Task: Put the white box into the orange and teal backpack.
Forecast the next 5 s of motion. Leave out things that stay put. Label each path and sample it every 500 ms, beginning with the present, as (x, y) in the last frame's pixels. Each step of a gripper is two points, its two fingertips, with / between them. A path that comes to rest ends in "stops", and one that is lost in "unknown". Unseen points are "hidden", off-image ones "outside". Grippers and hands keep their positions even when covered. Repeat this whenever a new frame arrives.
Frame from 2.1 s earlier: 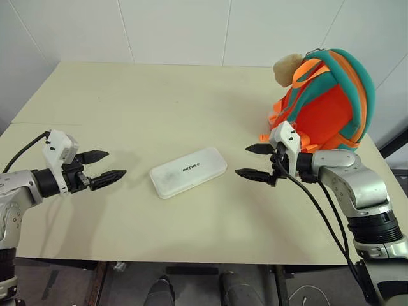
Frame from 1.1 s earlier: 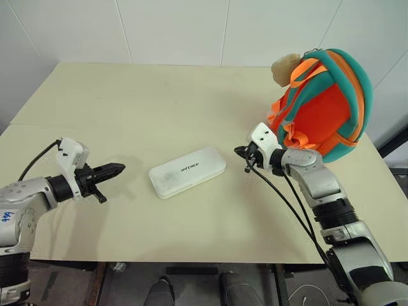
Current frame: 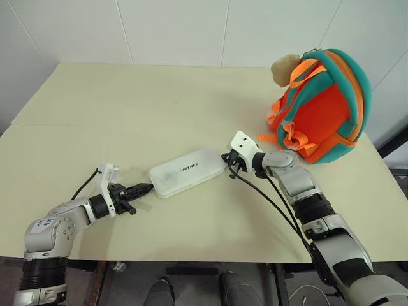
white plastic box: (189, 172) (188, 178) (198, 191) (201, 195) (201, 195) (201, 195) (201, 195) (201, 195) (201, 195) (203, 194) (204, 190)
left gripper: (154, 186)/(153, 184) (149, 182)/(148, 180) (157, 193)/(156, 191) (159, 196)/(158, 194) (143, 171)/(142, 169) (144, 168)/(138, 168) (151, 171)/(147, 181) (163, 175)/(158, 191) (173, 180)/(167, 193) (180, 186)/(173, 193) (181, 184)/(175, 189)
right gripper: (221, 157)/(222, 155) (226, 175)/(227, 173) (237, 187)/(238, 185) (240, 195)/(242, 193) (247, 192)/(247, 187) (249, 193)/(251, 173) (248, 192)/(252, 167) (245, 191)/(250, 166) (243, 190)/(247, 165) (241, 189)/(245, 165) (242, 175)/(250, 153)

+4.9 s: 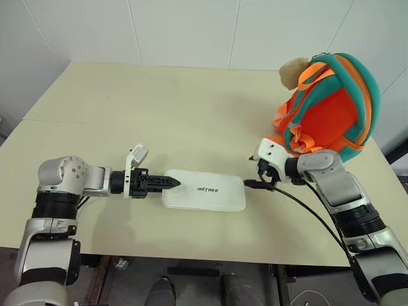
white plastic box: (204, 190) (205, 191) (195, 164) (196, 142) (182, 121) (156, 96) (114, 76) (115, 77) (120, 81) (126, 116) (111, 114)
orange and teal backpack: (324, 106) (324, 106) (324, 106) (324, 106) (323, 104) (285, 103) (241, 115) (240, 124) (237, 139) (241, 148) (241, 148)
tan plush zipper charm: (289, 70) (289, 70) (289, 70) (289, 70) (290, 68) (242, 70) (187, 92) (180, 117) (178, 135) (180, 155) (185, 162)
left gripper: (181, 183)/(175, 189) (182, 187)/(176, 192) (173, 161)/(167, 168) (173, 142)/(167, 149) (159, 124)/(154, 133) (133, 102)/(129, 112) (90, 83)/(87, 94) (91, 85)/(88, 96) (96, 90)/(92, 100) (94, 128)/(89, 127) (70, 132)/(69, 129)
right gripper: (242, 182)/(248, 159) (241, 147)/(259, 128) (270, 133)/(294, 121) (271, 102)/(297, 92) (278, 91)/(292, 82) (235, 75)/(241, 78) (210, 89)/(215, 91) (215, 120)/(219, 120) (224, 153)/(228, 150) (222, 178)/(227, 175) (225, 178)/(229, 174)

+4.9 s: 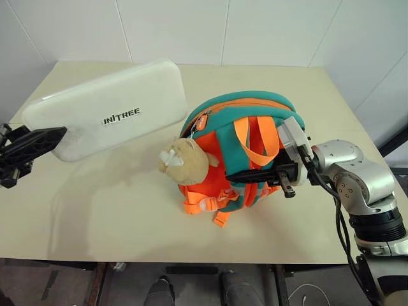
white plastic box: (108, 110) (120, 131) (147, 148) hidden hidden hidden hidden hidden hidden hidden hidden
orange and teal backpack: (241, 149) (240, 147) (239, 147) (240, 145) (241, 143) (240, 143) (237, 143) (236, 144) (235, 145) (232, 148) (232, 148)
tan plush zipper charm: (184, 161) (186, 166) (183, 166) (189, 158) (195, 149) (188, 153) (188, 154) (183, 149) (172, 138) (145, 145) (159, 173)
left gripper: (68, 129)/(66, 128) (80, 145)/(78, 136) (116, 152)/(113, 137) (163, 149)/(159, 137) (209, 147)/(206, 136) (202, 157)/(195, 134) (191, 164)/(180, 135) (187, 161)/(177, 134) (175, 142)/(167, 128) (147, 145)/(141, 135) (163, 173)/(157, 164)
right gripper: (225, 178)/(229, 174) (223, 177)/(228, 173) (221, 177)/(226, 173) (220, 174)/(224, 171) (218, 171)/(222, 168) (216, 172)/(220, 168) (214, 171)/(219, 168) (213, 172)/(218, 169) (213, 175)/(218, 172) (212, 180)/(217, 177) (210, 179)/(215, 176)

